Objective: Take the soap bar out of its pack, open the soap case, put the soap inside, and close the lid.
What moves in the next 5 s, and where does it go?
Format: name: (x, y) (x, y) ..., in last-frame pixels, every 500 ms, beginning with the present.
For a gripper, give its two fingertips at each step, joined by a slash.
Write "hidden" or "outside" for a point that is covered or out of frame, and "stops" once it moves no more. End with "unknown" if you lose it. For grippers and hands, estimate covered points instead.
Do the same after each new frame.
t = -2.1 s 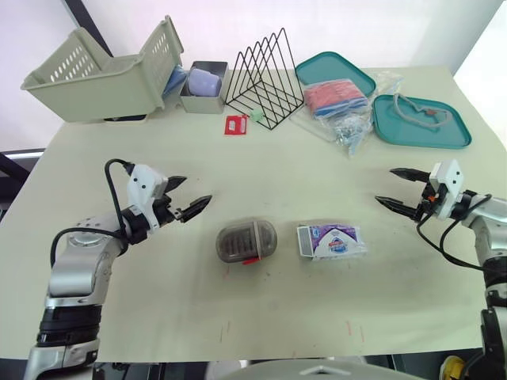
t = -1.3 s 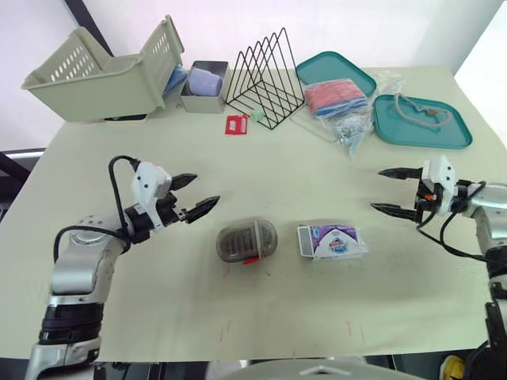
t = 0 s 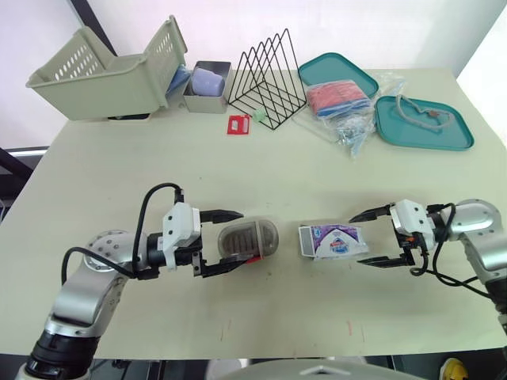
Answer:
purple and white soap pack: (331, 241) (328, 244) (342, 232) (357, 219) (375, 214) (399, 207) (404, 203) (399, 206) (406, 203) (420, 192) (435, 177)
green soap bar: hidden (314, 245) (326, 233) (338, 222) (352, 215) (369, 211) (371, 209) (367, 212) (371, 212) (375, 212) (377, 212)
right gripper: (349, 221)/(356, 261) (355, 233)/(356, 241) (370, 220)/(371, 229) (385, 208)/(386, 216) (403, 202)/(405, 210) (430, 193)/(431, 201) (436, 189)/(437, 196) (428, 190)/(429, 197) (433, 184)/(436, 191) (449, 175)/(451, 183) (470, 165)/(469, 175)

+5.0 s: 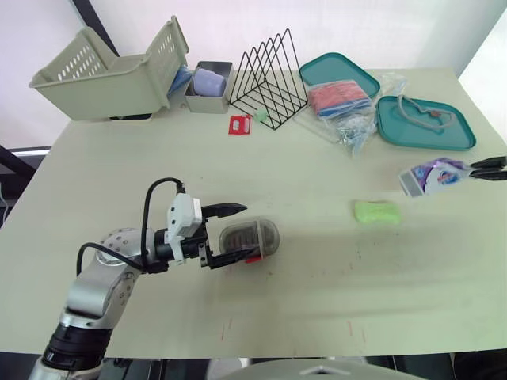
purple and white soap pack: (435, 177) (461, 154) (448, 171) (451, 172) stops
left gripper: (247, 207)/(255, 250) (246, 204)/(254, 247) (246, 203)/(254, 245) (246, 202)/(254, 245) (246, 199)/(255, 242) (246, 198)/(255, 242) (246, 200)/(253, 245) (242, 209)/(246, 254) (236, 212)/(240, 253) (234, 215)/(238, 254) (237, 223)/(242, 259)
right gripper: (470, 165)/(469, 175) (481, 166)/(478, 170) (459, 184)/(454, 188) (467, 181)/(440, 188) (456, 156)/(424, 161) (433, 152)/(408, 166) (396, 181)/(391, 218) (383, 198)/(387, 238) stops

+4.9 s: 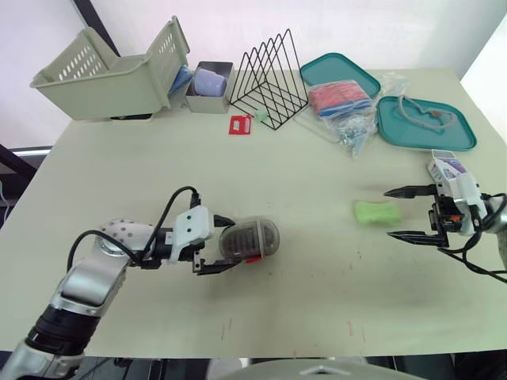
translucent gray soap case body with red tab: (241, 241) (242, 238) (243, 234) (250, 228) (262, 218) (278, 207) (283, 210) (283, 207) (282, 208) (281, 208) (278, 211)
translucent soap case lid: (269, 237) (270, 236) (271, 232) (277, 225) (291, 215) (309, 204) (314, 208) (314, 205) (315, 204) (317, 203) (337, 198)
gray slotted soap tray: (249, 241) (250, 238) (251, 234) (257, 228) (270, 218) (286, 208) (291, 210) (291, 207) (289, 208) (288, 208) (284, 211)
left gripper: (236, 224)/(242, 260) (241, 221)/(244, 257) (239, 218)/(243, 252) (244, 213)/(247, 247) (255, 201)/(259, 237) (271, 190)/(276, 226) (276, 192)/(280, 229) (276, 189)/(280, 226) (275, 190)/(279, 227) (274, 190)/(278, 228) (270, 194)/(275, 231)
right gripper: (383, 194)/(386, 233) (395, 214)/(398, 253) (394, 218)/(397, 258) (386, 208)/(389, 246) (358, 197)/(361, 226) (318, 203)/(314, 213) (310, 207)/(305, 205) (309, 207)/(305, 204) (313, 205)/(309, 203) (317, 204)/(313, 202) (337, 199)/(334, 196)

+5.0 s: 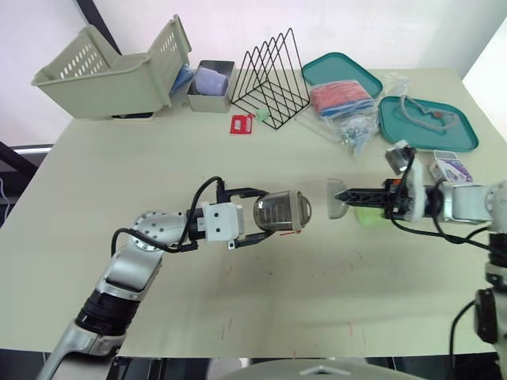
translucent gray soap case body with red tab: (278, 211) (277, 211) (278, 210) (279, 209) (280, 208) (282, 207) (284, 209) (292, 204) (295, 200) (288, 198) (281, 196)
translucent soap case lid: (337, 198) (402, 182) (413, 182) (409, 181) stops
gray slotted soap tray: (284, 211) (284, 211) (284, 210) (285, 209) (286, 208) (287, 208) (289, 211) (297, 207) (305, 204) (312, 207) (318, 209)
left gripper: (270, 194)/(275, 231) (270, 194)/(275, 231) (270, 194)/(275, 230) (271, 193)/(276, 228) (272, 192)/(277, 227) (274, 193)/(278, 225) (276, 196)/(277, 224) (284, 192)/(285, 218) (286, 187)/(287, 213) (279, 185)/(280, 211) (272, 183)/(273, 209)
right gripper: (337, 199)/(334, 196) (398, 183)/(395, 180) (406, 191)/(404, 194) (398, 209)/(397, 231) (390, 227)/(391, 268) (390, 230)/(391, 276) (384, 232)/(386, 278) (382, 233)/(384, 278) (381, 232)/(382, 275) (382, 229)/(379, 269) (382, 226)/(376, 263)

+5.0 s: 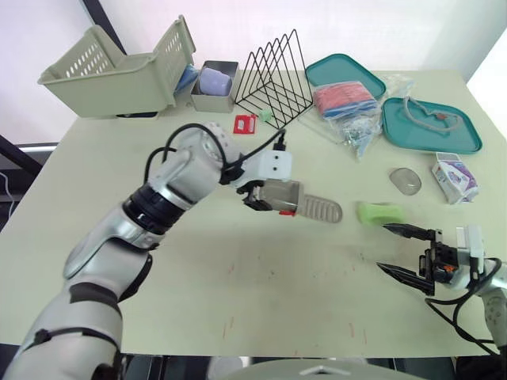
green soap bar: (382, 215) (382, 215) (381, 214) (379, 213) (379, 213) (376, 210) (371, 205) (367, 199) (338, 203) (317, 206) (315, 207)
translucent gray soap case body with red tab: (281, 196) (272, 201) (263, 206) stops
left gripper: (272, 183)/(273, 209) (268, 182)/(268, 212) (261, 186)/(262, 219) (243, 211)/(255, 243) (241, 237)/(255, 275) (244, 246)/(256, 287) (244, 243)/(257, 284) (245, 240)/(257, 281) (246, 234)/(259, 275) (249, 225)/(265, 265) (251, 215)/(269, 254)
right gripper: (382, 226)/(376, 263) (382, 227)/(376, 265) (381, 223)/(376, 262) (374, 199)/(373, 235) (374, 193)/(375, 227) (372, 194)/(374, 225) (366, 191)/(368, 219) (360, 188)/(361, 212) (331, 192)/(333, 215) (312, 196)/(313, 217) (315, 197)/(316, 220)

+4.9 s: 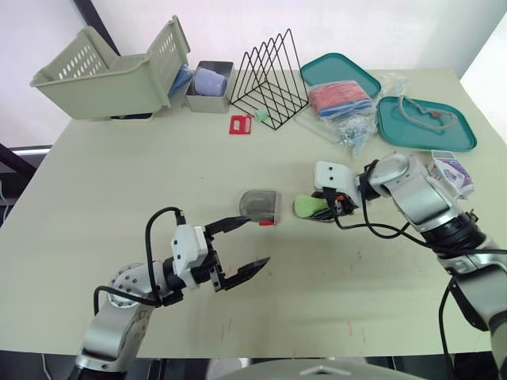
translucent gray soap case body with red tab: (261, 207) (261, 207) (261, 207) (261, 206) (261, 206) (262, 206) (262, 206) (262, 207) (263, 211) (264, 216) (265, 218)
left gripper: (252, 218)/(270, 257) (247, 202)/(263, 239) (242, 185)/(256, 222) (250, 187)/(258, 221) (259, 188)/(260, 221) (265, 189)/(261, 221) (266, 190)/(261, 222) (266, 191)/(261, 223) (266, 195)/(261, 228) (267, 199)/(262, 233) (267, 202)/(262, 236)
right gripper: (311, 196)/(311, 218) (334, 202)/(335, 231) (357, 207)/(359, 244) (367, 208)/(366, 243) (376, 209)/(373, 243) (378, 209)/(374, 243) (369, 208)/(365, 244) (360, 207)/(356, 245) (344, 203)/(339, 237) (328, 199)/(322, 228) (318, 198)/(314, 222)

